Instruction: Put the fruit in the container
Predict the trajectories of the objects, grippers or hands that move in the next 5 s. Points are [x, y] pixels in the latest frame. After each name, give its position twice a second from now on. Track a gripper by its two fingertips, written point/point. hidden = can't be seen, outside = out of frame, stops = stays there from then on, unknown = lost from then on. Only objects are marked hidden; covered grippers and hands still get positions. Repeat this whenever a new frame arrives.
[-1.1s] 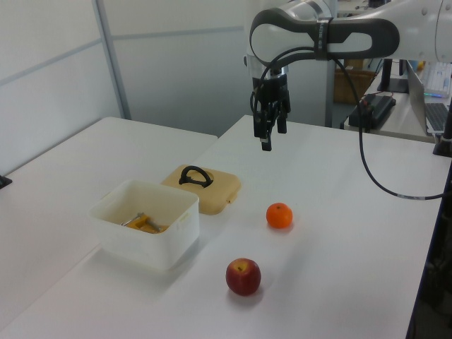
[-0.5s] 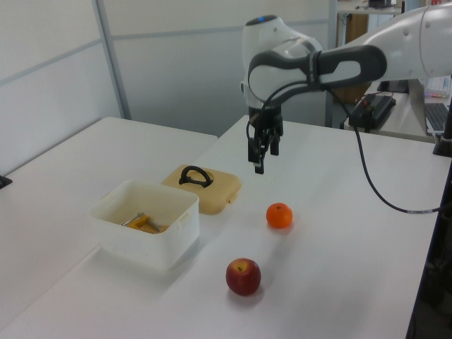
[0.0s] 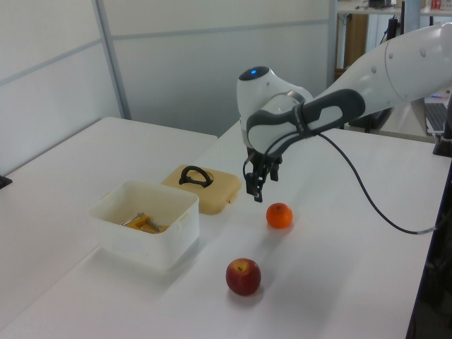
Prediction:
orange: [280, 215] [280, 215] [278, 213] [248, 175] [201, 176] [174, 217] [169, 227] stops
red apple: [243, 277] [243, 277] [243, 277] [243, 277] [243, 277] [243, 277] [243, 277] [243, 277] [243, 277] [242, 276] [230, 253]
gripper: [274, 181]/[259, 200] [282, 198]/[268, 220] [285, 206]/[274, 225] [258, 170]/[241, 184] [214, 163]/[190, 170] [185, 197]/[157, 204] [198, 183]/[168, 195] [234, 223]/[209, 243] [241, 252]/[219, 277] [247, 266]/[227, 293] [240, 247]/[220, 269]

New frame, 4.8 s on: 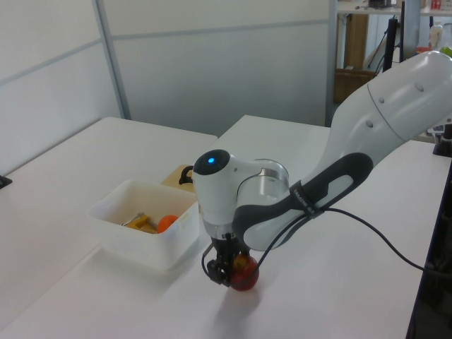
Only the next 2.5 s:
red apple: [242, 273] [208, 217] [184, 186] [175, 203] stops
gripper: [245, 261]/[227, 285] [216, 200]/[192, 214] [194, 177]/[165, 180] [191, 177]/[158, 178] [216, 172]/[185, 181] [275, 135]/[258, 150]

